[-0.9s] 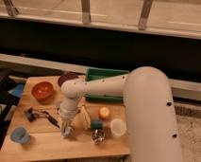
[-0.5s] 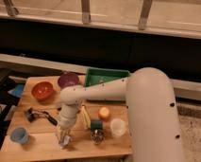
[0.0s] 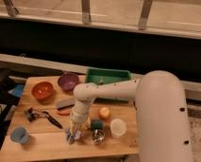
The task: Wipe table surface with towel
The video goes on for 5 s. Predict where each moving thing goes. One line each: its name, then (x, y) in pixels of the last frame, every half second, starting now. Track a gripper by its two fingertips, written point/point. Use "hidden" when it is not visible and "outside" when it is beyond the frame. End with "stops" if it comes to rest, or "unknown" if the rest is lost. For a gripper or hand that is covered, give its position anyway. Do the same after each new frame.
small blue-gray towel: (73, 136) (71, 133) (68, 137) (71, 139) (72, 131) (73, 132) (75, 135) (71, 129) (68, 137) (72, 135) (70, 134)
robot's right gripper: (74, 133)/(76, 133) (74, 123)/(75, 123) (65, 132)/(66, 132) (69, 136)/(71, 136) (72, 124)/(74, 124) (66, 129)/(67, 129) (73, 134)/(74, 134) (71, 123)/(73, 123) (65, 130)/(66, 130) (71, 133)/(72, 133) (71, 123)/(72, 122)

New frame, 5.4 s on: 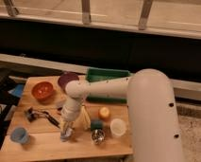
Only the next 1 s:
small blue-gray towel: (67, 135) (69, 132) (72, 129)
robot's right gripper: (66, 129)/(67, 129) (66, 138)/(67, 138) (73, 126)/(74, 126)

